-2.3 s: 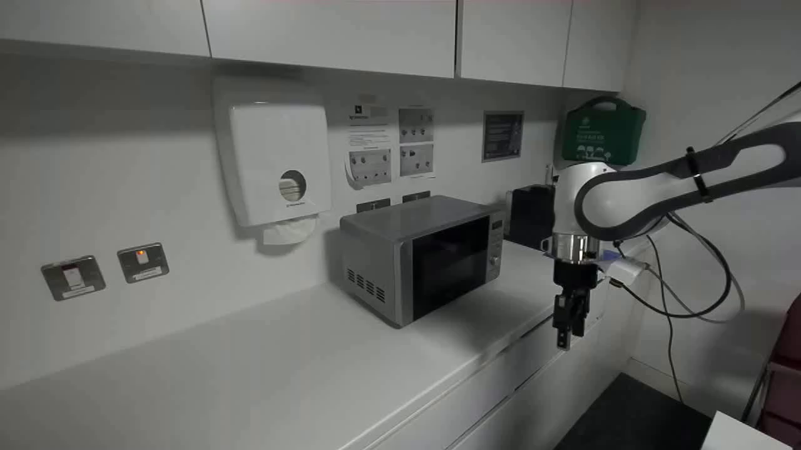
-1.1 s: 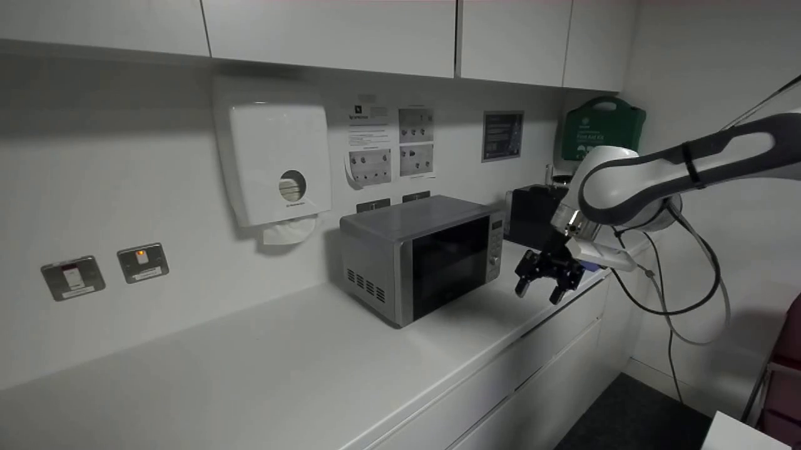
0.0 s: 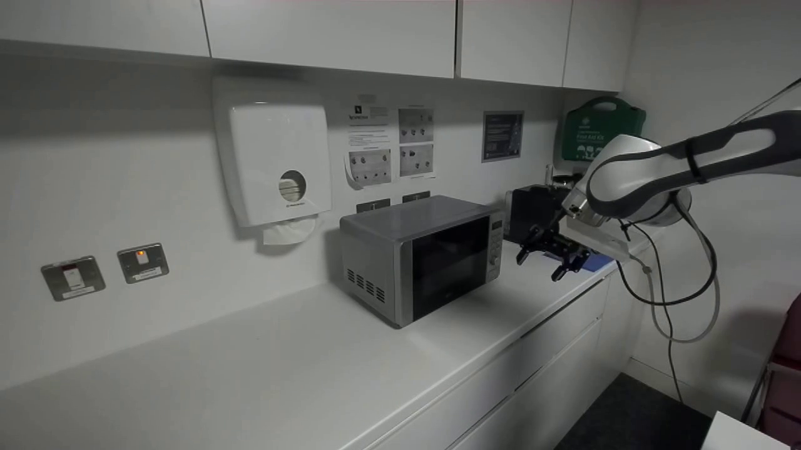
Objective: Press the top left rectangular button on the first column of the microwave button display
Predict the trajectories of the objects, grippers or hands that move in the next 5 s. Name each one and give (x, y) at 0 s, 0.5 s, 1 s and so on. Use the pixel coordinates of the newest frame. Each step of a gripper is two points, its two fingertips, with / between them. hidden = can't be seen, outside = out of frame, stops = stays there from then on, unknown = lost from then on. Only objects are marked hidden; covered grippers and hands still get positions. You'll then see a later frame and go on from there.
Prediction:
gripper: (552, 278)/(519, 263) (543, 255)/(518, 234) (534, 225)/(522, 209) (509, 202)/(508, 201) (508, 201)/(505, 197) (518, 207)/(507, 188) (515, 200)/(510, 186) (516, 197)/(516, 197) (516, 197)/(516, 197) (517, 207)/(517, 207) (520, 222)/(520, 222)

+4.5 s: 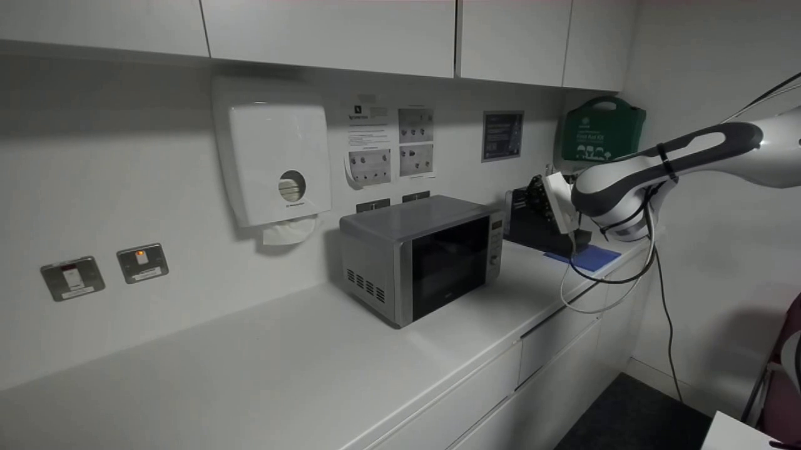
gripper: (517, 205)/(517, 205) (520, 221)/(520, 221) (524, 218)/(524, 218) (522, 227)/(522, 227) (517, 236)/(517, 236) (511, 234)/(511, 234) (501, 240)/(501, 240) (494, 243)/(494, 243) (491, 246)/(491, 246) (491, 255)/(491, 255) (516, 282)/(516, 282)

